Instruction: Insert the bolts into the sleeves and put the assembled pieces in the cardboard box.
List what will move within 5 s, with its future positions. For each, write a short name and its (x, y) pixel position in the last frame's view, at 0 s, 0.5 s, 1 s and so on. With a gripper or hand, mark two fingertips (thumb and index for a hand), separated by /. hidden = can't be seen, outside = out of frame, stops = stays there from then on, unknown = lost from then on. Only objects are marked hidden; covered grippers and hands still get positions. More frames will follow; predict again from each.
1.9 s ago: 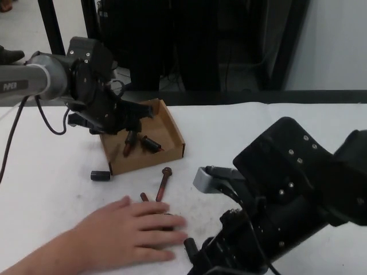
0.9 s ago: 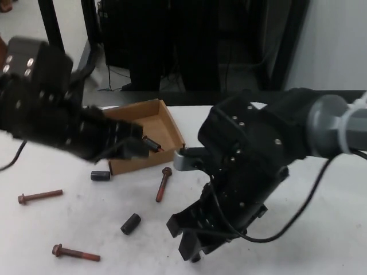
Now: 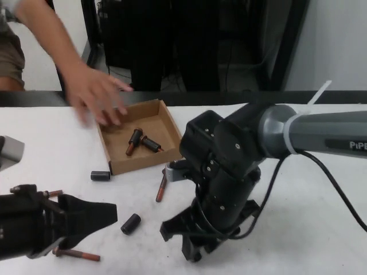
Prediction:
cardboard box: (140, 136) (205, 129) stops
bolt with black sleeve: (134, 142) hidden hidden hidden (192, 132) stops
bolt with black sleeve: (153, 145) hidden hidden hidden (208, 138) stops
black sleeve: (192, 250) (192, 250) (201, 242) (211, 233) (225, 227) (244, 228) (246, 237) stops
human hand: (85, 124)/(105, 124) (165, 113)/(173, 117) outside outside outside outside outside outside outside (0, 56)/(3, 64) (13, 80)/(18, 84)
robot's left gripper: (95, 217)/(112, 215) (93, 222)/(109, 221) (91, 224)/(107, 219) (80, 234)/(90, 224) (81, 229)/(88, 220) (89, 201)/(94, 195) (66, 250)/(83, 226) (62, 266)/(80, 237) (53, 270)/(70, 241) (58, 272)/(71, 249) (62, 269)/(71, 255)
robot's right gripper: (189, 257)/(209, 249) (180, 254)/(197, 248) (185, 252)/(196, 247) (177, 202)/(188, 196) (225, 224)/(236, 217) (236, 218)/(247, 210) (235, 228)/(246, 220) stops

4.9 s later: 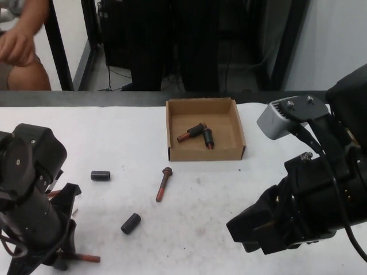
rusty bolt: (76, 257) (82, 235) (96, 232) (110, 228) (124, 225) (142, 235) (149, 245) (153, 245) (157, 245) (161, 245) (158, 237)
black sleeve: (246, 238) (251, 244) hidden hidden hidden hidden hidden hidden hidden hidden hidden
human hand: (1, 54)/(3, 60) (62, 184)/(79, 183) (47, 133)/(59, 137) (32, 82)/(39, 90) (17, 32)/(19, 44) (0, 62)/(2, 76) outside outside outside outside outside
robot's left gripper: (62, 270)/(70, 255) (67, 230)/(79, 219) (88, 189)/(104, 184) (129, 195)/(144, 197) (118, 211)/(132, 221) (130, 210)/(143, 222) (137, 218)/(148, 232) (141, 224)/(152, 240) (151, 216)/(162, 232) (157, 217)/(168, 234) (154, 208)/(166, 226)
robot's right gripper: (236, 229)/(246, 221) (240, 235)/(251, 227) (241, 253)/(250, 244) outside/(242, 264) outside outside outside outside outside/(180, 269) outside/(172, 268) outside/(171, 264)

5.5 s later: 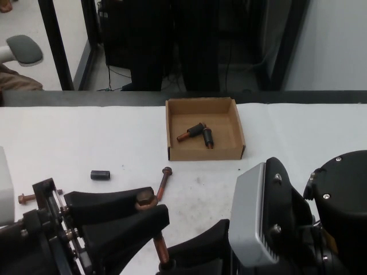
rusty bolt: (156, 229) (153, 223) (150, 217) (161, 219) (169, 219) (169, 220) (176, 208) (190, 168) (203, 128) (217, 109) (227, 123)
black sleeve: (169, 272) (165, 263) (161, 255) (166, 241) (170, 230) (170, 226) (176, 207) (189, 166) (203, 125) (216, 105) (226, 120)
robot's left gripper: (149, 198)/(161, 215) (146, 185)/(159, 201) (148, 188)/(160, 203) (161, 198)/(175, 217) (173, 201)/(188, 219) (173, 202)/(190, 222) (135, 178)/(168, 202) (136, 223)/(136, 224) (138, 214)/(139, 215) (135, 231)/(135, 231) (133, 239)/(134, 240)
robot's right gripper: outside/(169, 259) (155, 269)/(163, 247) (152, 259)/(160, 237) (158, 250)/(167, 231) (152, 236)/(161, 217) (151, 234)/(160, 215) (168, 219)/(178, 203) (247, 121)/(259, 115) (226, 90)/(237, 87) (207, 101)/(216, 99) (222, 116)/(231, 114)

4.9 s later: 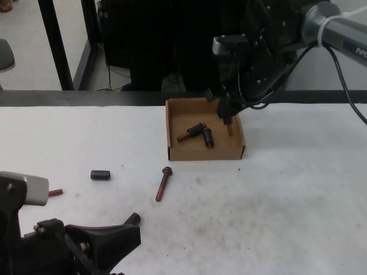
rusty bolt: (228, 120) (227, 132) (225, 139) (221, 141) (216, 139) stops
black sleeve: (227, 116) (225, 129) (225, 137) (221, 140) (216, 140) stops
black sleeve: (131, 223) (131, 223) (131, 223) (131, 223) (131, 223) (131, 224) (131, 224) (136, 232) (126, 225) (93, 210) (69, 246)
robot's left gripper: (133, 235)/(134, 236) (145, 241)/(146, 241) (139, 218)/(140, 218) (122, 187)/(142, 194) (112, 205)/(132, 215) (114, 215)/(133, 224) (130, 224)/(146, 232) (132, 229)/(142, 234) (138, 218)/(150, 221) (82, 188)/(95, 189) (58, 238)/(70, 239)
robot's right gripper: (222, 112)/(231, 111) (220, 129)/(228, 127) (216, 131)/(233, 128) (222, 111)/(239, 110) (231, 58)/(249, 59) (254, 90)/(272, 90) (256, 110)/(274, 111) (251, 115)/(265, 116) (219, 173)/(229, 171) (197, 189)/(208, 189) (158, 184)/(177, 189)

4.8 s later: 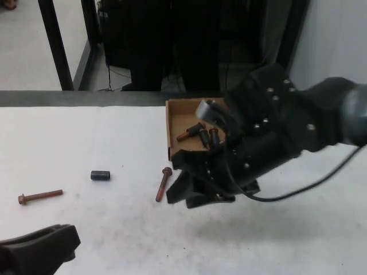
rusty bolt: (163, 184) (163, 184) (163, 184) (163, 184) (162, 184) (162, 184) (161, 176) (158, 160) (149, 103) (162, 138) (166, 167)
black sleeve: (69, 246) (68, 246) (68, 248) (68, 248) (68, 249) (68, 250) (74, 250) (82, 250) (93, 247) (124, 255) (169, 253)
robot's left gripper: (58, 237)/(70, 238) (58, 238)/(70, 239) (58, 239)/(70, 241) (58, 240)/(70, 241) (58, 240)/(70, 241) (59, 241)/(71, 242) (59, 242)/(71, 244) (77, 246)/(89, 257) (86, 242)/(98, 256) (120, 246)/(130, 263) (163, 249)/(173, 263)
robot's right gripper: (172, 197)/(191, 202) (152, 173)/(172, 178) (144, 159)/(165, 162) (162, 174)/(183, 174) (149, 183)/(171, 183) (156, 181)/(173, 180) (168, 177)/(174, 177) (155, 148)/(161, 146) (146, 89)/(153, 88) (158, 123)/(165, 121) (159, 155)/(166, 152)

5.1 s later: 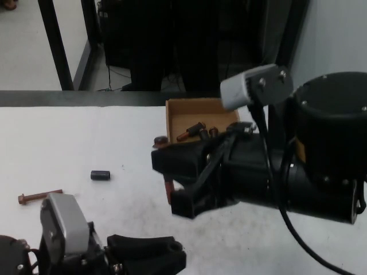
rusty bolt: (166, 171) (159, 188) (157, 189) (156, 188) (158, 187) (161, 188) (162, 186) (163, 181) (173, 177) (181, 161) (169, 121)
black sleeve: (175, 253) (173, 234) (171, 225) (172, 222) (174, 222) (175, 223) (174, 219) (168, 198) (176, 189) (180, 155) (168, 114)
robot's left gripper: (172, 246)/(181, 259) (171, 230)/(182, 241) (167, 221)/(178, 233) (167, 213)/(178, 224) (170, 217)/(181, 227) (170, 217)/(181, 228) (172, 213)/(182, 223) (167, 203)/(178, 212) (172, 182)/(181, 187) (168, 142)/(178, 141) (173, 110)/(184, 108)
robot's right gripper: (157, 162)/(164, 158) (151, 176)/(157, 172) (148, 179)/(154, 174) (146, 175)/(152, 170) (146, 176)/(152, 170) (151, 177)/(156, 171) (152, 177)/(158, 171) (153, 173)/(159, 167) (166, 173)/(172, 167) (211, 234)/(221, 221) (243, 257)/(243, 257)

